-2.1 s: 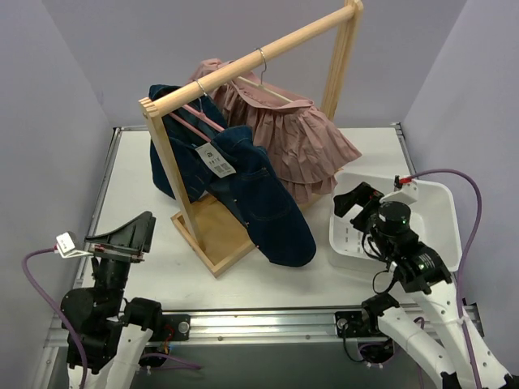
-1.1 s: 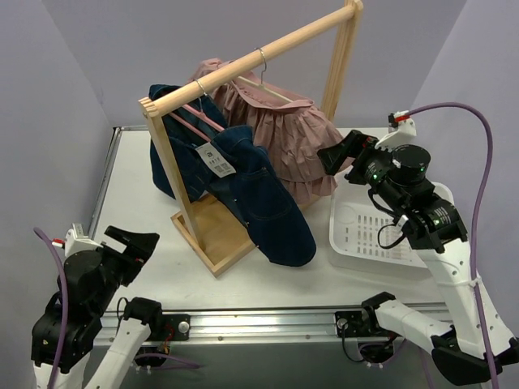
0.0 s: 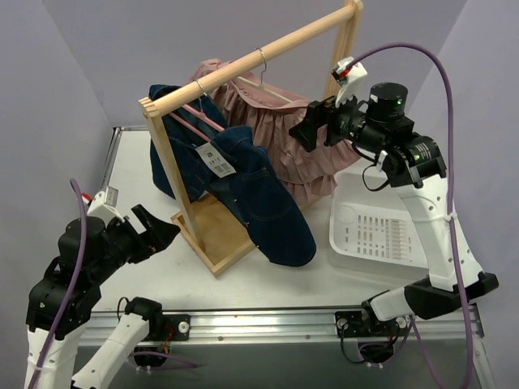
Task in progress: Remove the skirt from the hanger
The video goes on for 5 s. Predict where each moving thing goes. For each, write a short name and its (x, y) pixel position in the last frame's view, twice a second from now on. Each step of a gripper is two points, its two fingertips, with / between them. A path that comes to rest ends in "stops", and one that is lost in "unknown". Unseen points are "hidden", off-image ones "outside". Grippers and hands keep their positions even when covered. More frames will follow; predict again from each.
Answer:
pink ruffled skirt: (280, 132) (274, 129) (272, 122) (269, 116) (269, 112) (271, 113) (276, 122) (281, 132) (284, 141) (290, 153) (300, 170)
cream hanger: (261, 91) (258, 90) (260, 85) (263, 79) (267, 76) (273, 77) (279, 86) (285, 95) (291, 104) (299, 115) (309, 131)
robot's left gripper: (155, 237)/(179, 227) (162, 220)/(188, 214) (168, 219)/(193, 216) (173, 214)/(197, 212) (181, 207)/(203, 205) (206, 197)/(221, 202) (227, 180)/(236, 190) (235, 163)/(243, 173) (177, 164)/(189, 180) (223, 117)/(235, 126) (246, 93)/(259, 111)
robot's right gripper: (291, 131)/(315, 117) (285, 134)/(297, 122) (286, 123)/(286, 123) (289, 120)/(289, 120) (291, 120)/(292, 120) (299, 121)/(299, 121) (303, 132)/(303, 132) (308, 142)/(309, 142) (312, 147)/(312, 147) (322, 165)/(322, 164) (327, 178)/(328, 178)

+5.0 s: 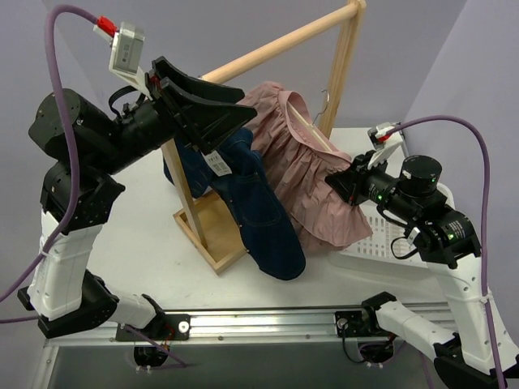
pink ruffled skirt: (299, 169) (302, 176) (304, 183) (307, 186) (306, 190) (310, 196) (313, 198) (312, 193) (311, 188) stops
cream hanger: (309, 130) (311, 135) (312, 140) (314, 143) (311, 147) (314, 154) (315, 156) (314, 151) (313, 147) stops
robot's left gripper: (243, 92)/(257, 109) (285, 113)/(309, 128) (303, 125)/(331, 139) (304, 137)/(331, 151) (302, 132)/(328, 147) (313, 137)/(331, 149) (323, 139)/(323, 139) (318, 129)/(318, 129) stops
robot's right gripper: (328, 178)/(328, 177) (334, 178)/(334, 177) (333, 184)/(333, 184) (334, 190)/(335, 190) (332, 193)/(333, 193) (335, 200)/(336, 200) (340, 199)/(343, 198) (335, 190)/(363, 185) (354, 175)/(377, 172) (338, 163)/(355, 162) (342, 169)/(352, 167)

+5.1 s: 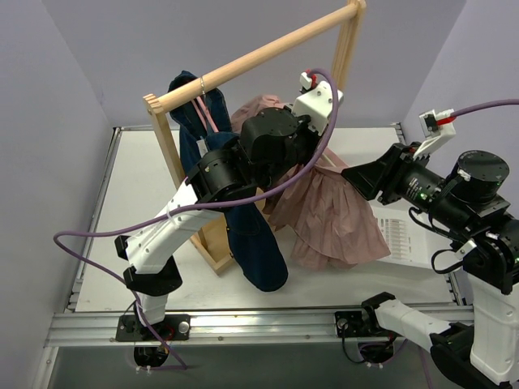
pink ruffled skirt: (309, 188) (308, 188) (308, 187) (308, 187) (308, 187) (313, 190) (314, 194) (312, 200) (309, 209) (303, 216) (298, 207)
cream hanger: (313, 147) (313, 148) (313, 148) (313, 148) (314, 147) (319, 150) (323, 154) (324, 160) (324, 172) (319, 189) (325, 202)
robot's left gripper: (317, 129)/(317, 129) (317, 130)/(317, 131) (317, 130)/(317, 130) (317, 130)/(317, 130) (317, 129)/(317, 129) (321, 124)/(321, 124) (320, 120)/(320, 120) (322, 124)/(322, 124) (324, 133)/(324, 134) (323, 149)/(323, 149) (334, 166)/(334, 166)
robot's right gripper: (343, 171)/(351, 170) (335, 173)/(348, 170) (340, 172)/(341, 172) (340, 168)/(346, 167) (343, 169)/(343, 169) (362, 206)/(362, 206) (368, 227)/(368, 227) (364, 235)/(364, 235) (357, 224)/(357, 224) (339, 193)/(339, 193) (319, 163)/(319, 163)

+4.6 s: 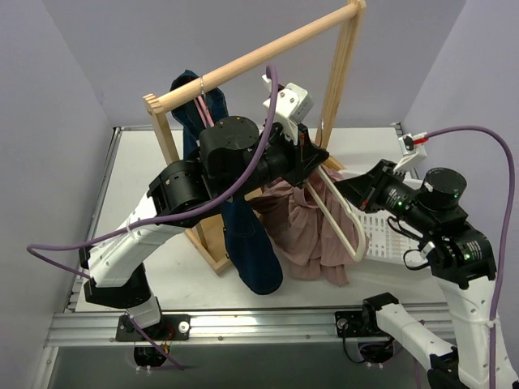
pink ruffled skirt: (302, 214) (297, 204) (287, 194) (283, 190) (282, 190) (281, 186) (280, 185) (294, 173) (354, 162) (379, 186) (410, 219)
cream hanger: (321, 193) (327, 206) (329, 213) (333, 213) (338, 218) (351, 219) (355, 229) (332, 234) (318, 238) stops
robot's left gripper: (326, 153)/(326, 153) (336, 170)/(337, 170) (335, 179)/(335, 179) (338, 178)/(338, 178) (345, 184)/(345, 184) (358, 185)/(358, 185) (367, 181)/(367, 181) (342, 196)/(342, 197) (326, 203)/(326, 204) (326, 209)/(326, 209) (326, 211)/(326, 211)
robot's right gripper: (334, 184)/(334, 184) (315, 158)/(315, 158) (296, 133)/(296, 133) (285, 122)/(285, 122) (277, 122)/(277, 122) (272, 121)/(272, 121) (273, 127)/(273, 127) (298, 113)/(298, 113) (379, 87)/(379, 87) (435, 119)/(435, 119) (476, 148)/(476, 148)

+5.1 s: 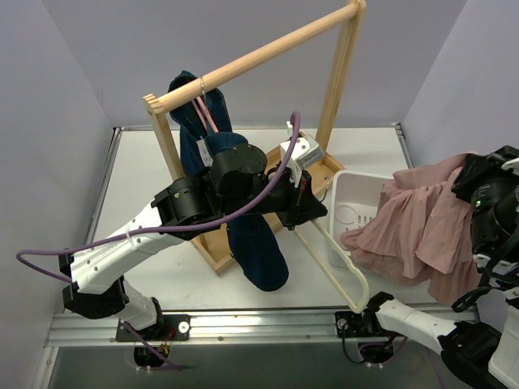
pink ruffled skirt: (418, 229) (391, 224) (385, 221) (382, 220) (383, 222) stops
cream hanger: (317, 241) (317, 242) (316, 242) (314, 242) (312, 235) (309, 227) (309, 217) (309, 207) (309, 197) (318, 214) (330, 193)
robot's left gripper: (326, 211)/(326, 211) (326, 212)/(326, 212) (323, 214)/(323, 214) (322, 213)/(322, 213) (320, 208)/(320, 208) (317, 204)/(317, 205) (316, 184)/(316, 184) (312, 166)/(312, 167) (311, 163)/(320, 169) (301, 158)/(323, 174) (288, 172)/(307, 188)
robot's right gripper: (468, 154)/(468, 154) (407, 156)/(407, 156) (418, 167)/(418, 167) (424, 177)/(424, 177) (381, 208)/(410, 223) (372, 186)/(401, 194) (344, 209)/(362, 208) (343, 220)/(351, 219) (345, 221)/(345, 221) (351, 217)/(351, 217) (359, 201)/(359, 201)

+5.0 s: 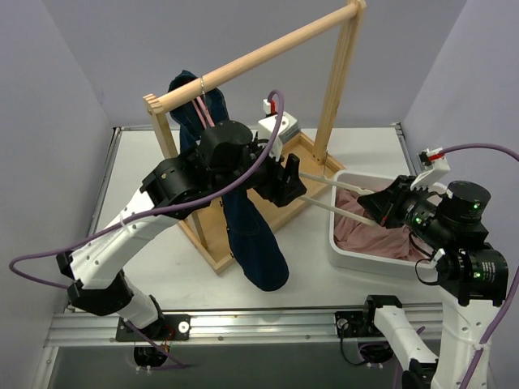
cream hanger: (330, 193) (334, 127) (332, 93) (328, 69) (324, 68) (321, 65) (317, 61) (312, 61) (311, 62) (318, 62) (313, 62)
dark blue denim jacket: (228, 182) (219, 175) (218, 176) (219, 176) (220, 176) (224, 181) (228, 183) (230, 181) (232, 179) (233, 179) (222, 185)
robot's left gripper: (287, 173)/(306, 190) (286, 196)/(301, 213) (282, 200)/(297, 218) (282, 202)/(296, 220) (280, 204)/(294, 222) (286, 205)/(299, 224) (294, 189)/(308, 210) (306, 149)/(325, 176) (280, 110)/(310, 142) (217, 67)/(259, 97) (176, 69)/(222, 94)
robot's right gripper: (360, 198)/(360, 198) (368, 135)/(368, 135) (369, 93)/(369, 93) (359, 76)/(359, 76) (358, 70)/(358, 70) (354, 84)/(360, 85) (352, 93)/(372, 95) (353, 127)/(374, 129) (328, 145)/(345, 145) (261, 176)/(280, 168) (240, 177)/(261, 165)

